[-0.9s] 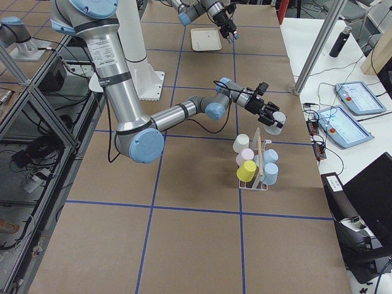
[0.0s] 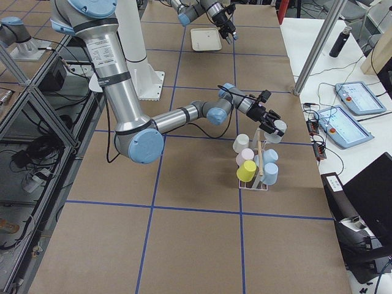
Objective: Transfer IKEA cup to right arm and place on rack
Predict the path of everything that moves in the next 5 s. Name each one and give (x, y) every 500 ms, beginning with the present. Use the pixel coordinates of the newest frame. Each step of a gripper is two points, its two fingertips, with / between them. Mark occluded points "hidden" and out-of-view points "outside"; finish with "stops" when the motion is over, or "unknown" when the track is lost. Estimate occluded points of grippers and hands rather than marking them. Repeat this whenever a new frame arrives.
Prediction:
pale grey cup: (276, 132) (275, 134) (273, 136) (270, 140) (267, 146) stops
robot's left gripper: (232, 42)/(237, 38) (232, 42)/(237, 38) (231, 42)/(236, 38) (231, 42)/(236, 38) (230, 40)/(235, 36) (232, 36)/(236, 33) (240, 25)/(242, 27) (239, 15)/(239, 22) (233, 9)/(231, 17) (228, 6)/(225, 12) outside/(223, 5)
robot's right gripper: (286, 128)/(283, 135) (286, 131)/(283, 138) (284, 133)/(281, 140) (280, 134)/(277, 141) (281, 125)/(278, 135) (288, 109)/(288, 120) (284, 115)/(286, 126) (270, 139)/(276, 151) (251, 150)/(258, 167) (235, 160)/(244, 178) (224, 171)/(231, 191)

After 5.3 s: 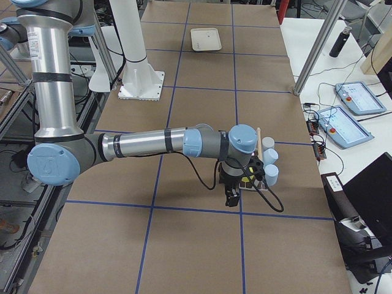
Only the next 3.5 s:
robot's right gripper: (221, 183)/(228, 203) (209, 193)/(214, 214) (209, 189)/(211, 211) (212, 180)/(214, 202) stops

